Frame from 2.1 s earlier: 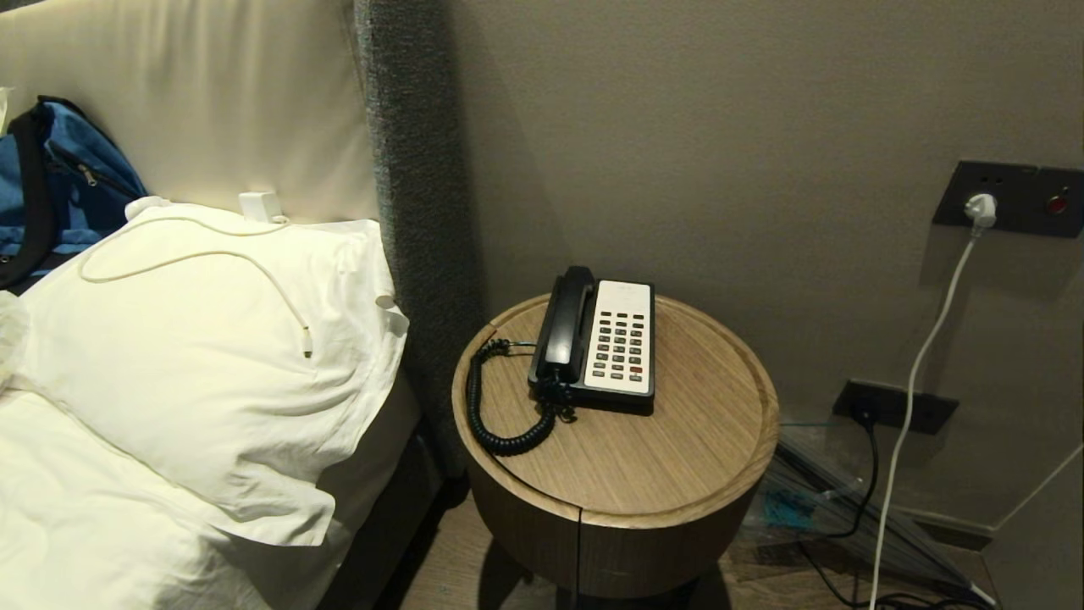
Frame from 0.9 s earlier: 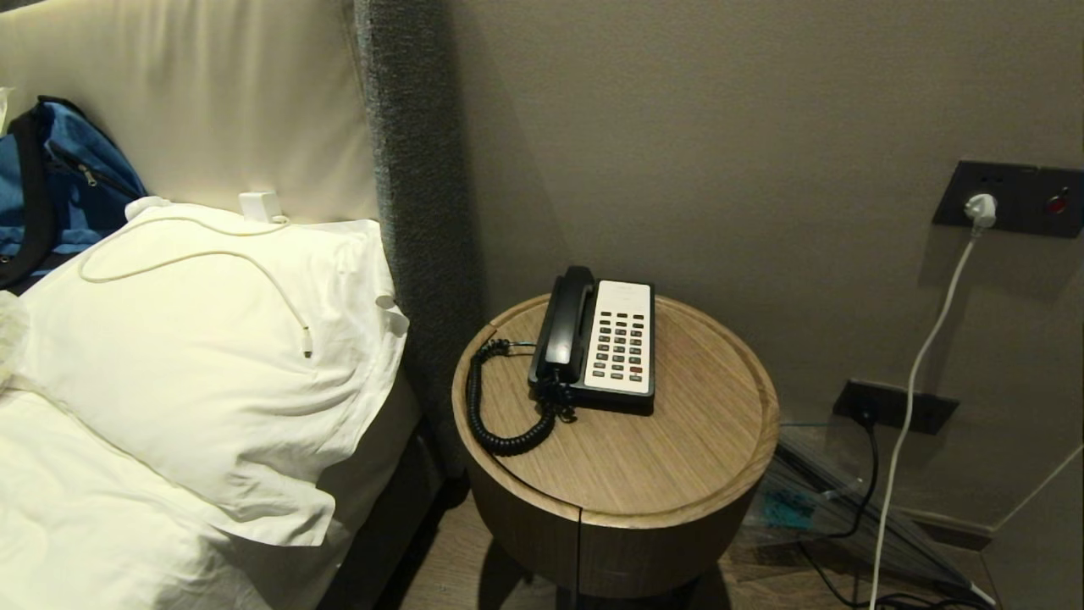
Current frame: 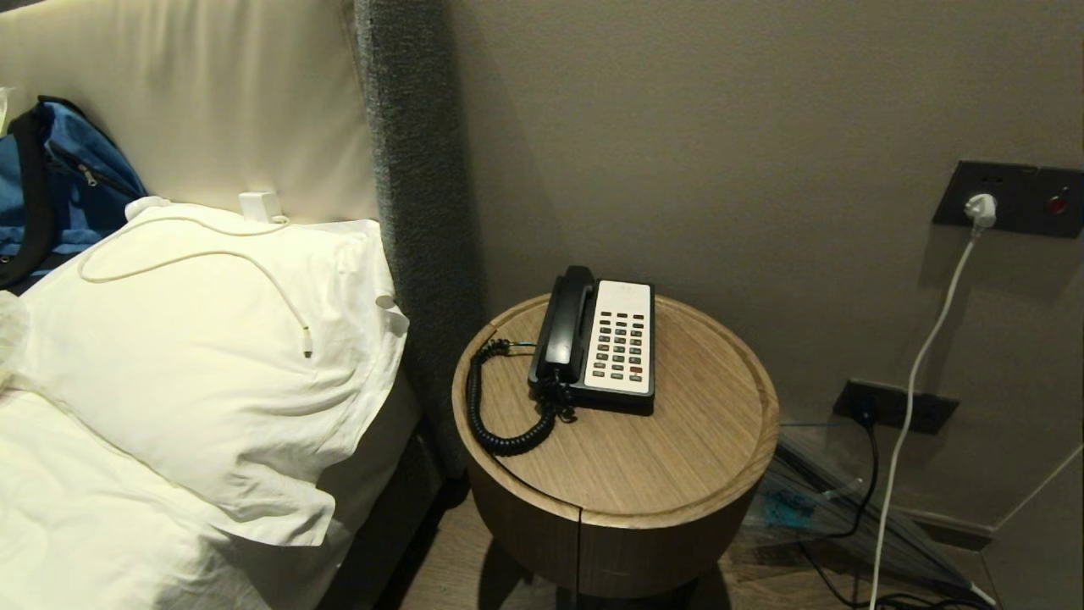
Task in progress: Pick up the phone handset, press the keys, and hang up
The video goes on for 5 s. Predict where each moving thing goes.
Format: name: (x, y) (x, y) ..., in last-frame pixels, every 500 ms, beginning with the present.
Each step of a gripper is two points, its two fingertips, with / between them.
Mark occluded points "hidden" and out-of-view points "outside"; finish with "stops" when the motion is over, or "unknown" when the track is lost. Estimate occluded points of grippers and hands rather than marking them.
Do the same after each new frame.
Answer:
black phone handset: (566, 324) (566, 324) (566, 324) (568, 314) (571, 298) (573, 285) (578, 273) (583, 260) (590, 254) stops
phone base with white keypad: (598, 342) (598, 342) (598, 342) (601, 335) (606, 322) (612, 313) (623, 300) (638, 291) (650, 286) stops

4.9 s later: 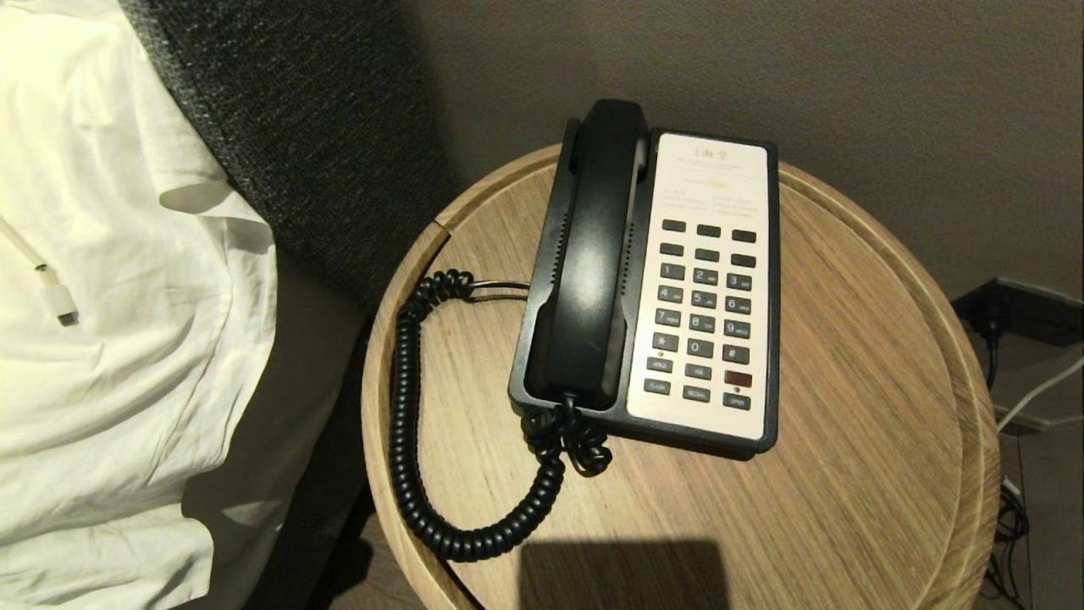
robot's left gripper: outside outside outside outside outside outside (47, 50)/(51, 49) outside (433, 15)/(440, 14) (567, 118)/(574, 119) (602, 140)/(609, 141)

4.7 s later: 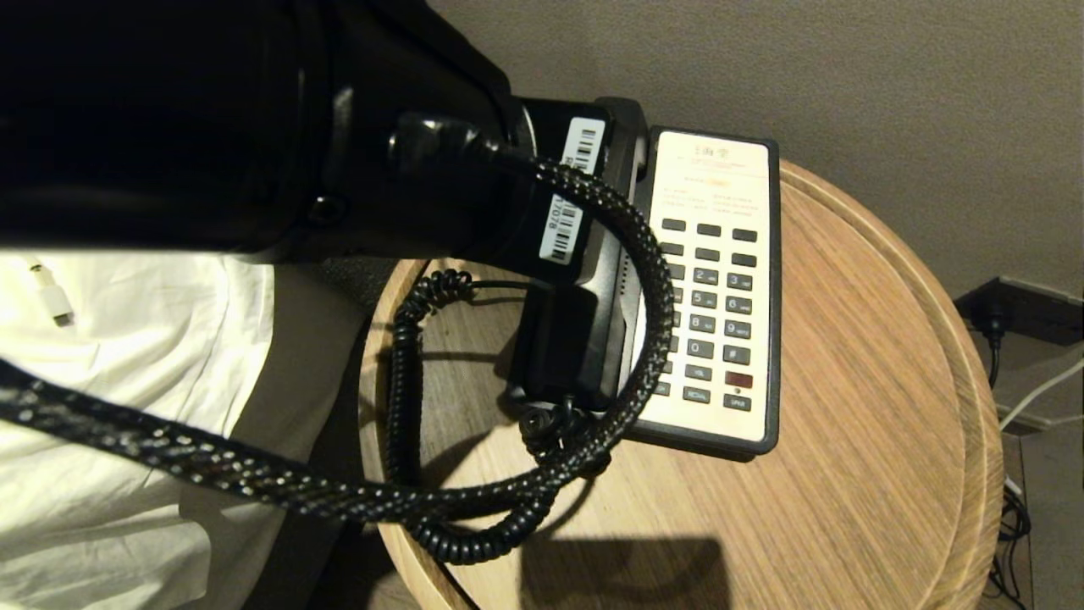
robot's left gripper: (593, 140)/(601, 141) (594, 134)/(610, 137) (554, 97)/(694, 123) (528, 99)/(705, 146) (556, 128)/(752, 179) (555, 143)/(747, 199) (541, 150)/(727, 197) (541, 156)/(724, 199) (564, 163)/(707, 195) (602, 173)/(670, 188) (603, 173)/(671, 188)

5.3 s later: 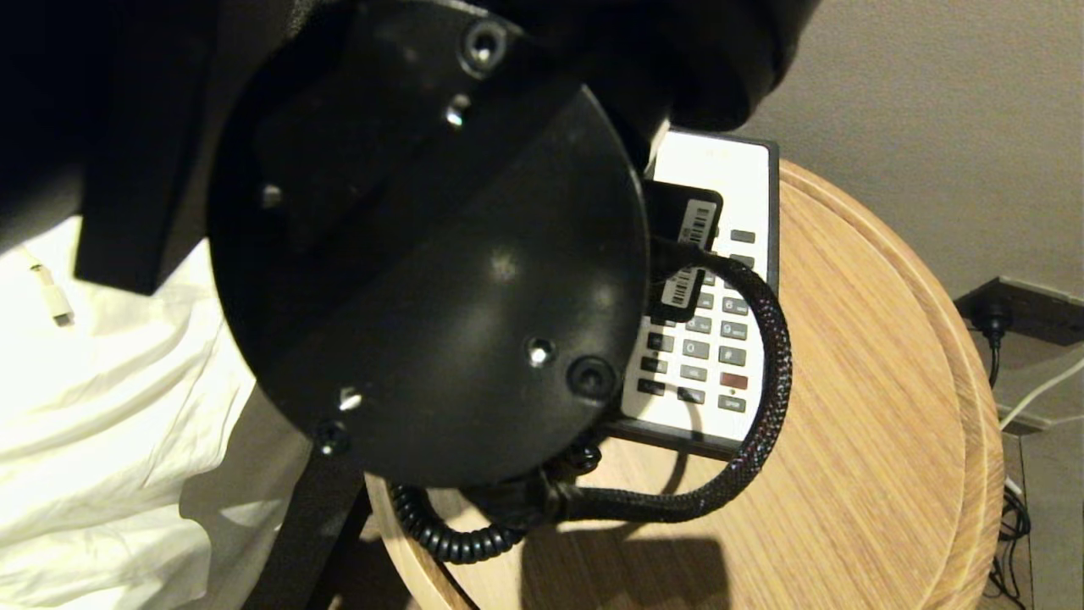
black phone handset: (586, 252) (570, 242) (525, 210) (341, 192) (156, 174) (8, 159) hidden hidden hidden hidden hidden
robot's left gripper: (596, 167)/(665, 183) (582, 150)/(653, 165) (528, 106)/(605, 121) (433, 24)/(524, 37) outside outside outside stops

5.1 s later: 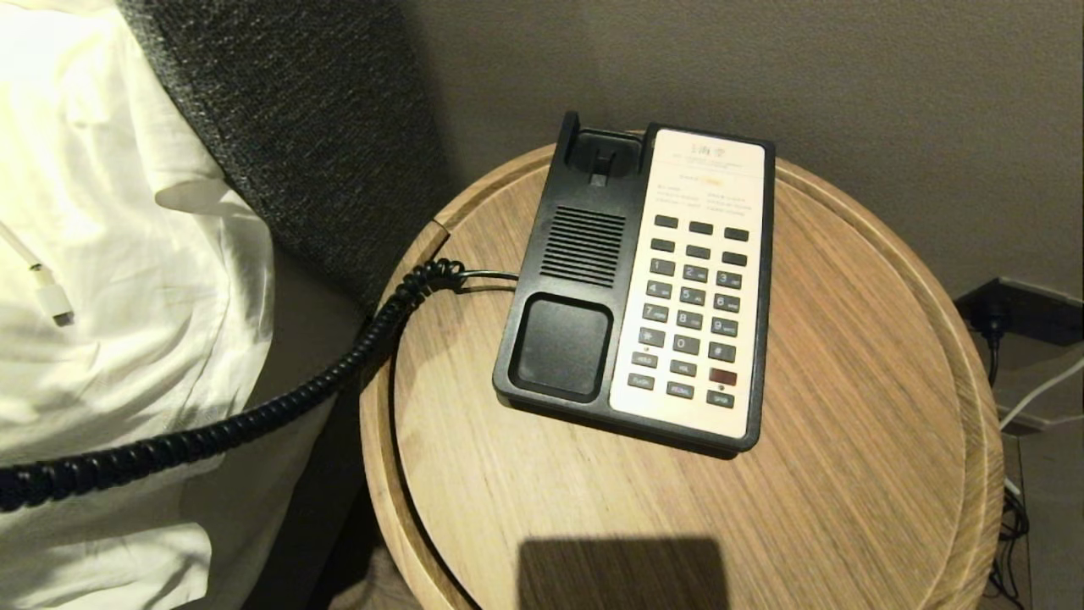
robot's right gripper: outside outside outside outside outside outside outside outside outside outside (957, 242)/(958, 243)

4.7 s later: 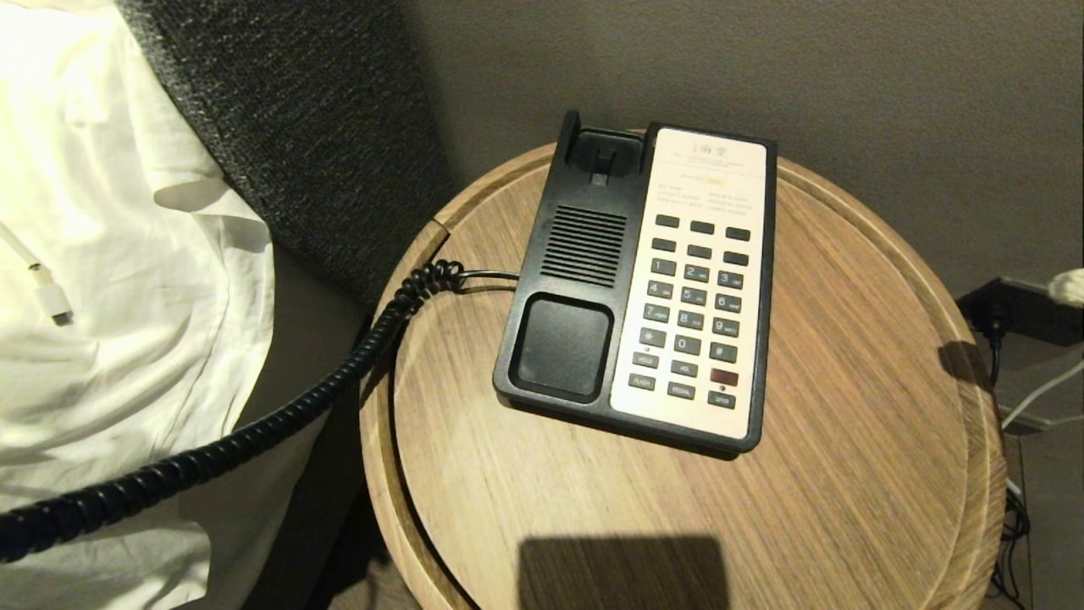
robot's right gripper: (1082, 266)/(1082, 267) (908, 221)/(908, 222) (841, 195)/(842, 196) (797, 234)/(798, 235) (762, 250)/(763, 251) (735, 244)/(737, 244) (733, 247)/(735, 247) (732, 256)/(733, 256) (727, 260)/(729, 261) (743, 250)/(745, 250) (758, 248)/(760, 249)

